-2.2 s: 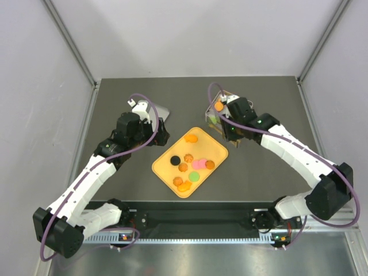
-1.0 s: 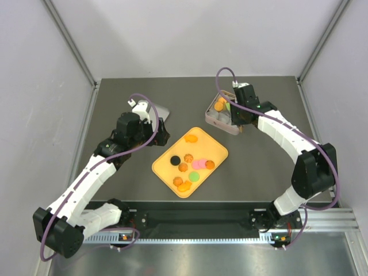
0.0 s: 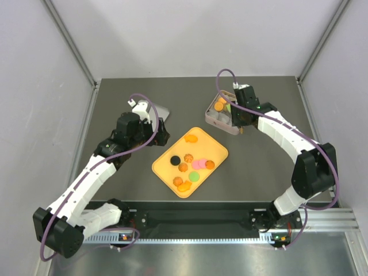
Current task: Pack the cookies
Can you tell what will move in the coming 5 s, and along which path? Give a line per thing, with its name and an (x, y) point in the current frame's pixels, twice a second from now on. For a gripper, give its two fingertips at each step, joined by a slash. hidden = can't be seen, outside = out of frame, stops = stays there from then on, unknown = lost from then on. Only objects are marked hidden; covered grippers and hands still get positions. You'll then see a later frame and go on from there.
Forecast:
metal tongs: (235, 118) (235, 118) (234, 119) (234, 120) (228, 147) (228, 164) (228, 168) (227, 169) stops
robot's right gripper: (235, 122)/(241, 122) (234, 122)/(242, 122) (234, 122)/(242, 122) (233, 123)/(241, 122) (228, 153)/(235, 150) (229, 170)/(237, 166) (229, 174)/(236, 169) (229, 176)/(236, 171) stops

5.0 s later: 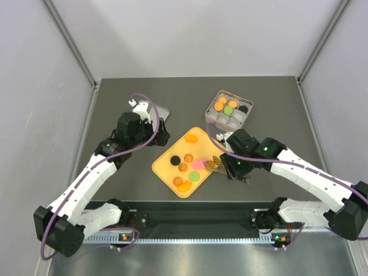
metal tongs: (227, 171) (227, 171) (226, 169) (226, 162) (224, 144) (238, 122) (243, 118) (244, 121) (245, 121) (245, 121) (219, 146)
orange swirl cookie: (210, 165) (210, 165) (210, 163) (210, 156) (210, 135) (231, 112) (237, 107) (239, 112) (238, 115) (237, 116) hidden
robot's right gripper: (229, 177)/(236, 172) (229, 177)/(236, 173) (229, 174)/(235, 170) (228, 170)/(235, 166) (225, 151)/(232, 148) (238, 126)/(245, 125) (242, 122)/(250, 121) (243, 126)/(250, 125) (244, 126)/(252, 125) (243, 126)/(251, 125) (218, 147)/(226, 144)

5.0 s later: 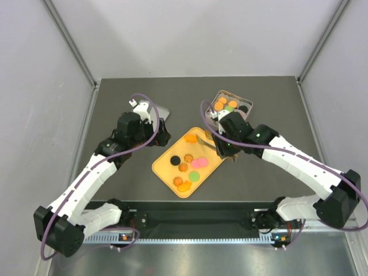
metal tongs: (218, 147) (218, 161) (217, 165) (219, 166) (219, 167) (219, 164) (222, 149) (226, 127) (226, 116) (225, 117) (224, 120)
pink round cookie: (202, 162) (202, 162) (202, 162) (202, 162) (203, 161) (204, 158) (208, 139) (214, 117) (216, 107) (215, 109) (214, 112)
robot's right gripper: (219, 152)/(226, 149) (220, 168)/(227, 164) (219, 171)/(227, 167) (220, 172)/(227, 168) (220, 172)/(226, 169) (222, 171)/(227, 168) (224, 153)/(230, 151) (227, 122)/(234, 121) (224, 121)/(231, 120) (223, 122)/(229, 121) (223, 125)/(229, 124)

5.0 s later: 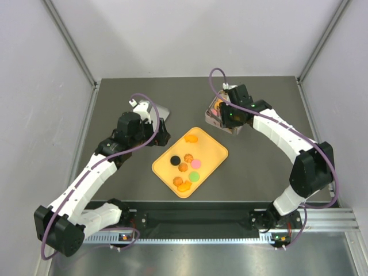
metal tongs: (224, 120) (224, 120) (223, 118) (204, 147) (191, 166) (191, 166) (202, 154) (225, 130) (232, 125) stops
black round cookie: (175, 160) (175, 160) (175, 160) (175, 160) (175, 160) (177, 158) (188, 145) (215, 118) (224, 114) stops
robot's right gripper: (222, 125)/(229, 124) (222, 124)/(230, 123) (220, 123)/(228, 121) (196, 164)/(203, 159) (193, 172)/(200, 166) (193, 172)/(199, 167) (200, 159)/(206, 155) (227, 133)/(234, 132) (234, 129)/(240, 128) stops

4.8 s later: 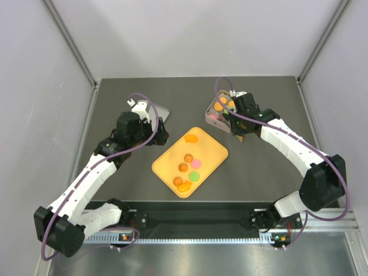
metal tongs: (232, 128) (232, 128) (232, 128) (233, 127) (217, 149) (210, 164) (209, 167) (208, 169) (208, 169) (210, 166) (214, 160)
pink round cookie: (195, 164) (195, 164) (195, 164) (195, 164) (195, 164) (195, 164) (195, 164) (195, 164) (196, 163) (198, 159) (202, 151)
robot's right gripper: (233, 131)/(239, 130) (232, 131)/(239, 130) (232, 131)/(240, 130) (232, 131)/(240, 130) (215, 151)/(222, 147) (212, 171)/(219, 166) (211, 174)/(219, 168) (211, 175)/(218, 169) (211, 175)/(218, 170) (214, 174)/(219, 170) (216, 163)/(222, 160)

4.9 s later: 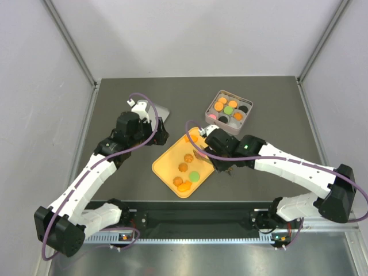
metal tongs: (213, 161) (225, 147) (237, 133) (242, 129) (243, 131) (243, 132) (243, 131) (249, 127) (270, 126) (271, 141) (270, 144)
pink round cookie: (201, 153) (215, 137) (229, 122) (235, 118) (235, 120) (235, 121) (234, 122) stops
robot's right gripper: (216, 166)/(221, 162) (233, 139)/(239, 137) (241, 129)/(248, 128) (242, 132)/(249, 131) (242, 135)/(249, 134) (242, 135)/(249, 134) (242, 136)/(250, 134) (244, 132)/(252, 131) (277, 120)/(285, 123) (264, 140)/(279, 146) (269, 131)/(286, 140)

